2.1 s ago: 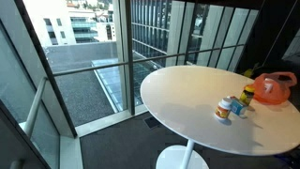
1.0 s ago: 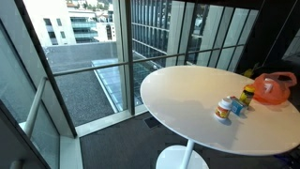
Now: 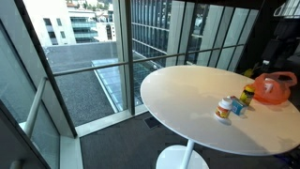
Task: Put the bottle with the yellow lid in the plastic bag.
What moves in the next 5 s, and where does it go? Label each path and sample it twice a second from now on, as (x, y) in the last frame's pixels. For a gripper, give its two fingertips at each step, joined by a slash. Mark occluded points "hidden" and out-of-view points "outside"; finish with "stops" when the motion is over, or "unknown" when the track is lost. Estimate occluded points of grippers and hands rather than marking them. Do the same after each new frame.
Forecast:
dark bottle with yellow lid: (247, 95) (247, 95) (247, 95) (247, 95) (247, 95) (245, 90) (250, 79) (259, 66) (271, 61) (279, 62) (280, 68)
gripper: (278, 68)/(265, 71) (267, 75)/(253, 77) (264, 80)/(248, 81) (262, 85)/(245, 85) (258, 89)/(244, 89) (254, 89)/(245, 89) (258, 73)/(250, 72) (269, 62)/(260, 61) (283, 56)/(273, 54) (294, 58)/(284, 57) outside/(289, 63)

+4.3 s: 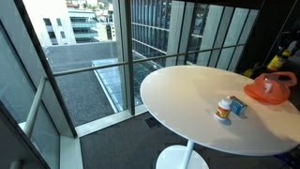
dark bottle with yellow lid: (278, 61) (279, 66) (280, 71) (281, 77) (278, 81) (277, 83) (276, 84) (274, 86) stops
gripper: (291, 56)/(281, 55) (298, 62)/(288, 60) (298, 68)/(287, 67) (290, 73)/(280, 71) (286, 77)/(277, 75) (283, 81)/(274, 79) (283, 82)/(273, 80) (286, 75)/(268, 71) (291, 65)/(271, 63) (287, 62)/(268, 62) (284, 60)/(269, 63)

